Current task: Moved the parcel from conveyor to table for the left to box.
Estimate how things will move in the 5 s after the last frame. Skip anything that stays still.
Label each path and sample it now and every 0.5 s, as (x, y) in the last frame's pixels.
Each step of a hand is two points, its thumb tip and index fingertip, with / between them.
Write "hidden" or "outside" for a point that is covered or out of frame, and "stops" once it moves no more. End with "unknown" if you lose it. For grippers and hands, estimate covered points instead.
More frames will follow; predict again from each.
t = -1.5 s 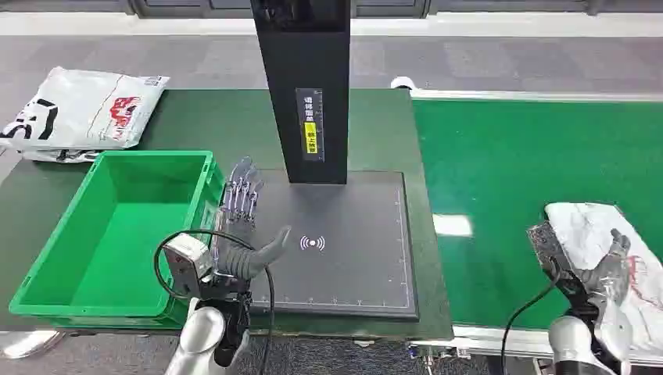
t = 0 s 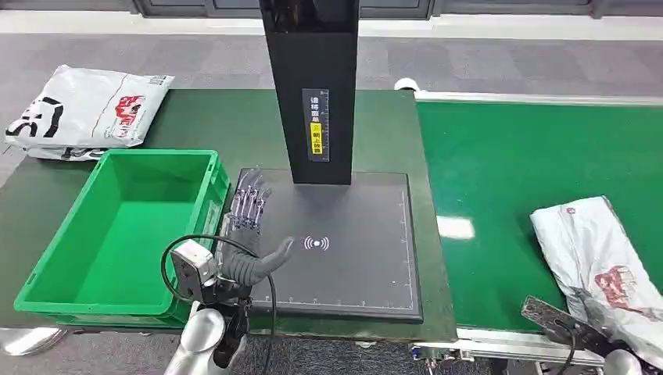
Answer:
white plastic parcel with red print: (601, 265) (592, 271) (582, 277) (569, 272) (538, 226) (512, 201) (449, 211) (360, 234) (292, 255) (290, 274) (292, 278)
white plastic parcel with red print: hidden hidden hidden hidden hidden hidden hidden (659, 220) (658, 227) (656, 235) (654, 242)
left robot hand: (291, 239)/(266, 180) (285, 236)/(260, 180) (279, 233)/(254, 179) (271, 230)/(246, 179) (258, 232)/(232, 183) (252, 232)/(225, 187) (246, 227)/(222, 189) (238, 220)/(218, 191) (237, 210)/(220, 187) (243, 205)/(225, 182) (243, 206)/(222, 183)
right robot hand: (575, 291)/(606, 308) (577, 293)/(592, 306) (579, 294)/(579, 305) (577, 284)/(567, 290) (559, 228)/(565, 225) (522, 198)/(535, 191) (451, 201)/(460, 192) (366, 214)/(366, 203) (332, 220)/(339, 195) (356, 207)/(364, 182) (381, 191)/(394, 167)

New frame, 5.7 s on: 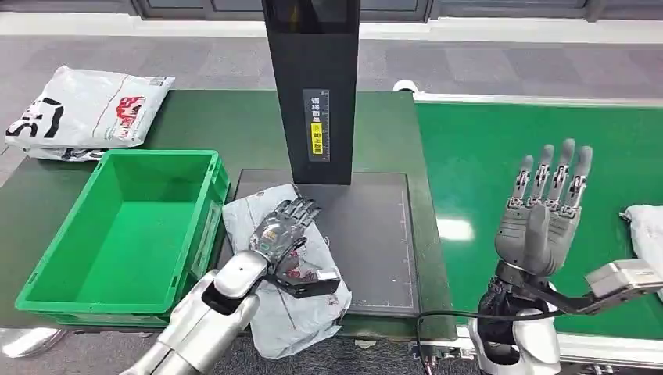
white plastic parcel with red print: (287, 270) (268, 262) (259, 264) (292, 285) (237, 219) (159, 129) (161, 172) (163, 198) (173, 200) (179, 205) (179, 205)
white plastic parcel with red print: (651, 254) (648, 259) (644, 263) (641, 265) (639, 265) (637, 265) (631, 267) (624, 267) (619, 267) (616, 267) (612, 267)
left robot hand: (304, 241)/(318, 209) (291, 239)/(297, 219) (274, 246)/(285, 228) (288, 249)/(305, 237) (214, 188)/(216, 164) (116, 112)/(99, 70) (181, 161)/(162, 138) (178, 190)/(164, 170) (174, 187)/(157, 153) (156, 165)/(138, 120) (144, 148)/(119, 114)
right robot hand: (539, 207)/(586, 148) (542, 208)/(585, 147) (544, 211)/(583, 150) (559, 226)/(592, 172) (573, 235)/(604, 188) (586, 240)/(616, 201) (567, 220)/(590, 184) (551, 215)/(577, 179) (543, 213)/(570, 180) (537, 214)/(566, 182) (532, 224)/(561, 190)

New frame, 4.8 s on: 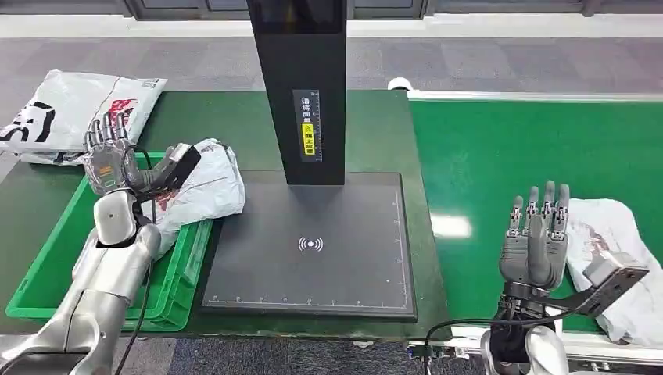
white plastic parcel with red print: (614, 267) (609, 267) (603, 267) (592, 269) (577, 268) (561, 267) (542, 257) (522, 245) (501, 233) (465, 216) (429, 198)
white plastic parcel with red print: hidden hidden hidden hidden hidden (658, 213) (658, 216) (657, 219) (657, 223) (655, 227) (653, 231)
left robot hand: (144, 156)/(121, 114) (143, 136)/(115, 114) (210, 203)/(200, 153) (238, 213)/(229, 165) (243, 218)/(237, 171) (243, 222)/(239, 175) (235, 226)/(230, 180) (225, 231)/(218, 185) (214, 235)/(206, 191) (213, 237)/(204, 194) (211, 239)/(201, 198)
right robot hand: (537, 216)/(565, 185) (524, 235)/(555, 198) (580, 202)/(578, 182) (629, 235)/(644, 236) (606, 264)/(629, 270) (566, 292)/(593, 299) (545, 281)/(570, 284) (529, 260)/(549, 259) (513, 239)/(528, 234) (476, 226)/(493, 220) (439, 212)/(457, 207)

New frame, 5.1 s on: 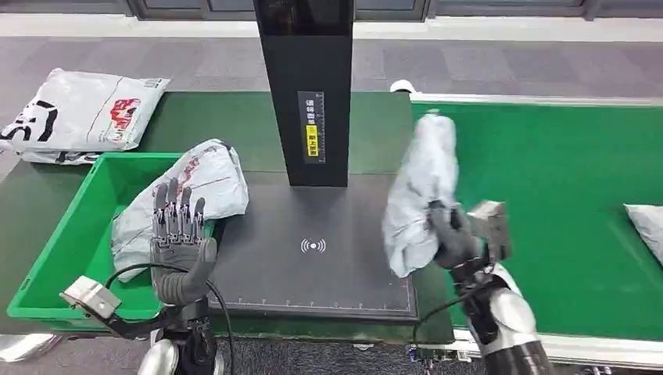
white plastic parcel with red print: (422, 195) (305, 259) (282, 260) (282, 263) (283, 266) (284, 269) (279, 261) (275, 253) (274, 245) (230, 165) (146, 91)
white plastic parcel with red print: (653, 232) (651, 236) (648, 240) (646, 244) (644, 247) (641, 251) (637, 251) (632, 252) (628, 253) stops
left robot hand: (210, 239)/(201, 199) (204, 229)/(192, 197) (201, 227)/(189, 195) (236, 252)/(238, 215) (271, 278)/(287, 235) (307, 304)/(337, 256) (303, 281)/(328, 245) (299, 258)/(319, 234) (296, 238)/(313, 223) (217, 159)/(210, 130) (136, 98)/(115, 67)
right robot hand: (432, 209)/(450, 204) (318, 269)/(336, 257) (300, 280)/(305, 240) (373, 253)/(382, 206) (446, 226)/(459, 172) (519, 199)/(537, 138) (528, 201)/(550, 142) (537, 204)/(563, 147) (545, 206)/(575, 151) (557, 211)/(586, 157) (560, 211)/(589, 163)

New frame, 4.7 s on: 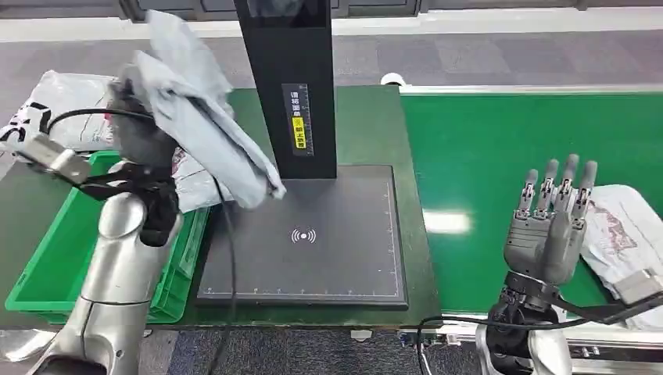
white plastic parcel with red print: (173, 195) (173, 195) (172, 198) (171, 200) (168, 203) (162, 207) (156, 211) stops
white plastic parcel with red print: (197, 114) (112, 76) (119, 116) (125, 157) (124, 183) (110, 186) (97, 190) (89, 194) stops
white plastic parcel with red print: (626, 253) (623, 253) (618, 254) (613, 254) (608, 255) (602, 255) (597, 255) (589, 255) (579, 255) (570, 255) (563, 255)
left robot hand: (166, 109)/(140, 70) (116, 91)/(98, 65) (146, 125)/(131, 101) (177, 158)/(165, 137) (189, 175)/(177, 154) (176, 166)/(158, 144) (162, 157)/(140, 134) (162, 152)/(141, 122) (164, 143)/(151, 108) (151, 123)/(149, 97) (189, 165)/(178, 129)
right robot hand: (562, 213)/(592, 162) (558, 209)/(587, 165) (548, 207)/(577, 160) (538, 205)/(567, 155) (533, 204)/(562, 153) (535, 205)/(563, 154) (536, 205)/(564, 155) (537, 210)/(566, 160) (533, 212)/(565, 163) (517, 198)/(553, 156) (526, 205)/(565, 177)

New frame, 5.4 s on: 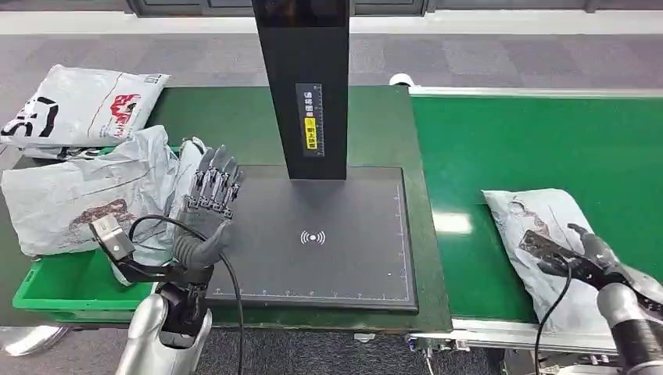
white plastic parcel with red print: (554, 257) (540, 254) (513, 256) (502, 240) (492, 223) (482, 207) (477, 198) (471, 189) (385, 201) (368, 208) (350, 215)
left robot hand: (228, 223)/(240, 172) (228, 226)/(237, 175) (229, 216)/(237, 170) (221, 224)/(228, 178) (212, 232)/(219, 186) (204, 240)/(210, 195) (207, 238)/(212, 195) (209, 235)/(214, 195) (211, 225)/(216, 188) (212, 218)/(216, 185) (213, 211)/(215, 181)
right robot hand: (540, 265)/(571, 225) (539, 256)/(572, 265) (500, 271)/(531, 274) (504, 253)/(530, 248) (509, 235)/(528, 221) (513, 216)/(526, 195) (495, 199)/(510, 181) (478, 182)/(493, 168) (389, 197)/(398, 180) (360, 209)/(364, 191) (330, 221)/(329, 203)

